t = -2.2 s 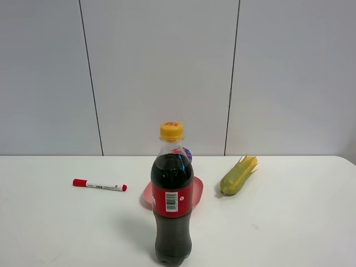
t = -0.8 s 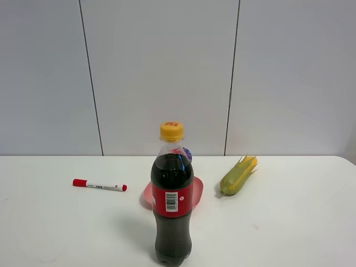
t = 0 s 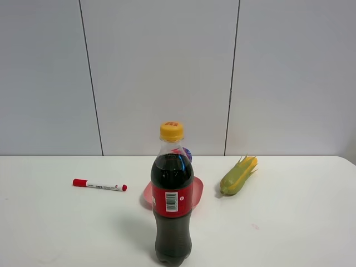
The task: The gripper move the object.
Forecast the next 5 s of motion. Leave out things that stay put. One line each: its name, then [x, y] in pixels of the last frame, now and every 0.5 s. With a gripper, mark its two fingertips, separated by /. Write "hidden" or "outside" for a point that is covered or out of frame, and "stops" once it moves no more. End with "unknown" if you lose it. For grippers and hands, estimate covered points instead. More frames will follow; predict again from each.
black robot gripper: outside outside outside outside outside [280, 184]/[316, 142] [252, 217]/[290, 177] [225, 217]/[266, 179] [200, 216]/[244, 180] [186, 212]/[226, 168] [174, 226]/[212, 178]

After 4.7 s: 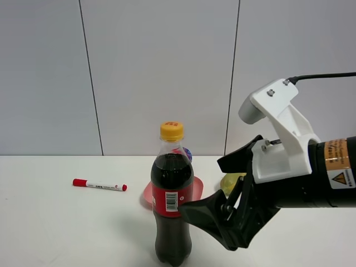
cola bottle with yellow cap: [172, 196] [172, 196] [172, 196] [172, 196] [172, 196] [172, 196] [172, 196] [172, 196] [173, 195] [177, 194] [181, 192]
black robot gripper: [179, 210]/[219, 164] [170, 236]/[208, 188] [167, 211]/[210, 173] [160, 197]/[203, 158] [156, 197]/[200, 162] [152, 196]/[197, 164] [149, 194]/[193, 164] [145, 192]/[189, 163] [143, 190]/[185, 162] [148, 185]/[184, 162] [152, 181]/[183, 162]

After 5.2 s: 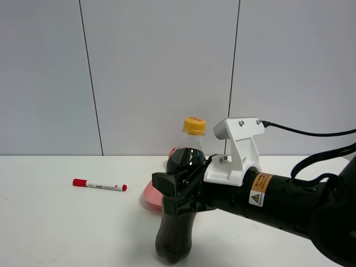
cola bottle with yellow cap: [182, 192] [176, 169] [156, 100] [132, 61] [120, 90] [120, 116] [127, 122] [130, 126] [131, 127] [132, 130] [132, 132]
black robot gripper: [153, 180]/[183, 162] [144, 156]/[174, 141] [121, 77]/[150, 69] [98, 31]/[122, 30] [87, 78]/[107, 74] [91, 109]/[110, 103] [102, 118]/[120, 112] [106, 123]/[123, 117] [107, 126]/[125, 119] [105, 122]/[126, 114] [103, 92]/[126, 85]

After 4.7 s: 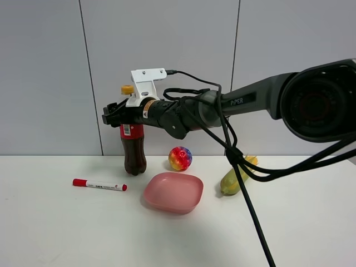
black robot gripper: [103, 119]/[127, 110] [102, 71]/[126, 65] [101, 34]/[125, 32] outside outside outside [334, 36]/[355, 17] outside outside outside outside

